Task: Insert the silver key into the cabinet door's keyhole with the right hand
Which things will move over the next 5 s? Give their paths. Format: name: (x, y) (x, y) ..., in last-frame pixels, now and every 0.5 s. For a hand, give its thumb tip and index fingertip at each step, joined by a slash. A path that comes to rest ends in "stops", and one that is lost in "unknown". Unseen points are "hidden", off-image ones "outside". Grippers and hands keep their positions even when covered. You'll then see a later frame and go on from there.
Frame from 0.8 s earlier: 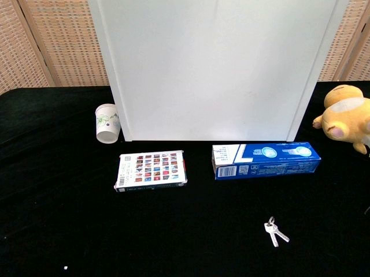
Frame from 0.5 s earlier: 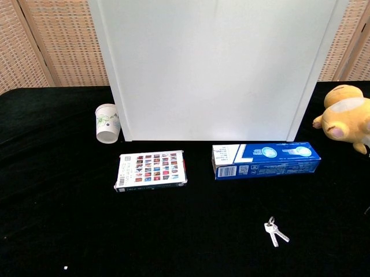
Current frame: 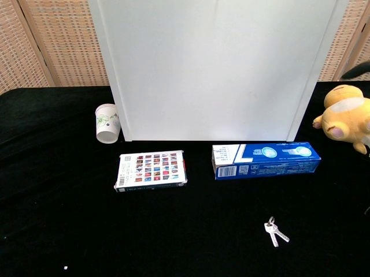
silver keys on a ring: (275, 231) (275, 231) (275, 231) (275, 231) (275, 231) (274, 231) (274, 233) (273, 230) (271, 202) (270, 120) (264, 39)
right robot hand: (342, 77)/(369, 43) (307, 168)/(303, 147) (285, 213)/(273, 200) (274, 221)/(265, 212) (271, 223)/(264, 216) (271, 222)/(266, 217) (270, 220)/(267, 218) (268, 217)/(265, 214) (267, 191)/(265, 188) (268, 103)/(265, 101) outside

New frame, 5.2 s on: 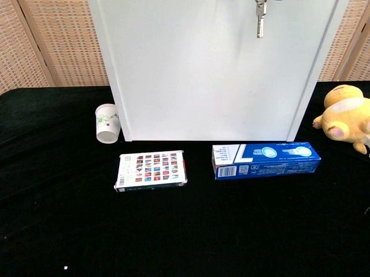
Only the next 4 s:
silver keys on a ring: (261, 15) (250, 3) (234, 3) (227, 3) (224, 3) (221, 2) (217, 13) stops

